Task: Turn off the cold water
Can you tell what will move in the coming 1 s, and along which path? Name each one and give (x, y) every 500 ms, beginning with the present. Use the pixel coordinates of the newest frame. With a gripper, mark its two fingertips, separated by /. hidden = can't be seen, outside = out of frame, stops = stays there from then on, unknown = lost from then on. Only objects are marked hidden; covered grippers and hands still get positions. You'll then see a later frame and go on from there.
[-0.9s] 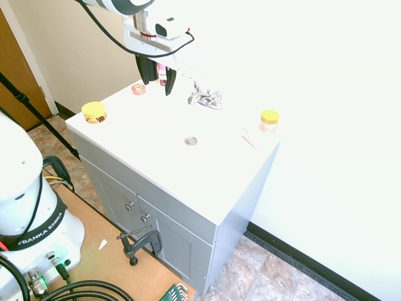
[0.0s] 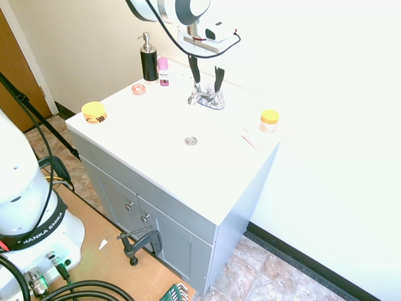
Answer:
gripper: (222, 86)/(205, 77) (234, 95)/(218, 87) (242, 100)/(226, 93)

